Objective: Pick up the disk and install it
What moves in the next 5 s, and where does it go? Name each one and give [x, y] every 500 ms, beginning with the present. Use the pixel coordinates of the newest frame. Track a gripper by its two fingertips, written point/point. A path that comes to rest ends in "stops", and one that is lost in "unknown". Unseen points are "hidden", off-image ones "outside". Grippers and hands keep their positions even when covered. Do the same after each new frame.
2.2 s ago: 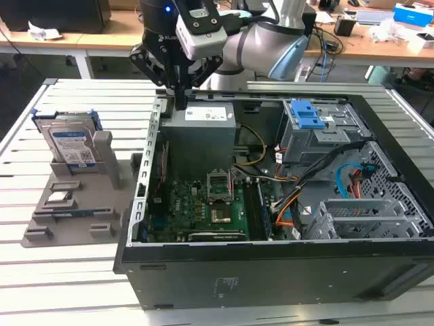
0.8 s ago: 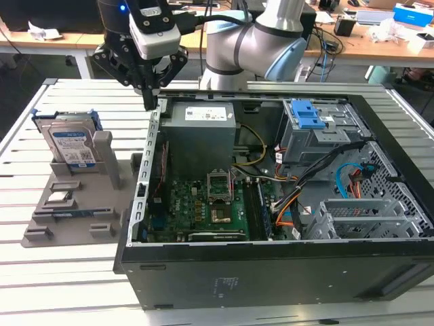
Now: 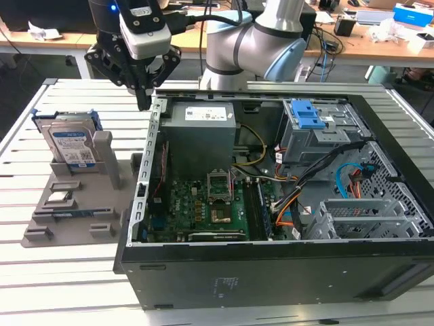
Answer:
black two-finger gripper: [142, 110]/[148, 109] [136, 110]/[141, 109] [130, 111]/[134, 109] [124, 111]/[129, 109] [118, 111]/[124, 109] [113, 111]/[118, 109] [106, 111]/[112, 109] [100, 111]/[105, 109] [94, 111]/[99, 109] [88, 111]/[93, 109] [82, 111]/[88, 109]

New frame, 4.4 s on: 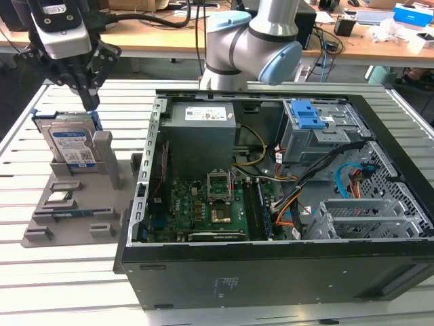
black two-finger gripper: [89, 111]/[94, 109] [83, 111]/[89, 109] [78, 111]/[83, 109] [73, 111]/[78, 109] [67, 111]/[72, 109] [61, 111]/[67, 109] [55, 111]/[61, 109] [50, 111]/[55, 109] [44, 111]/[50, 109] [39, 111]/[44, 109] [32, 111]/[37, 109]

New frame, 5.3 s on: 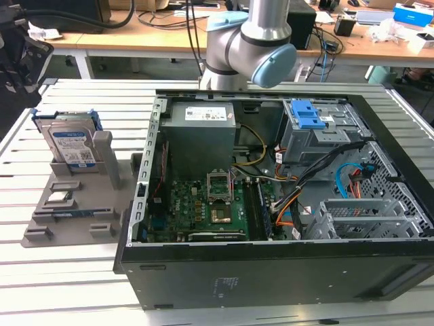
black two-finger gripper: [29, 111]/[34, 109] [24, 111]/[29, 109] [20, 111]/[26, 109] stops

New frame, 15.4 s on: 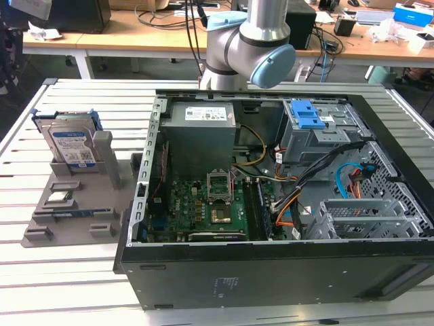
black two-finger gripper: [20, 111]/[23, 108] [20, 111]/[23, 108] [20, 111]/[23, 108] [20, 111]/[23, 108] [20, 111]/[23, 108] [20, 111]/[23, 108] [20, 111]/[23, 108] [20, 111]/[23, 108] [18, 114]/[23, 105] [13, 118]/[24, 100] [3, 124]/[26, 89]

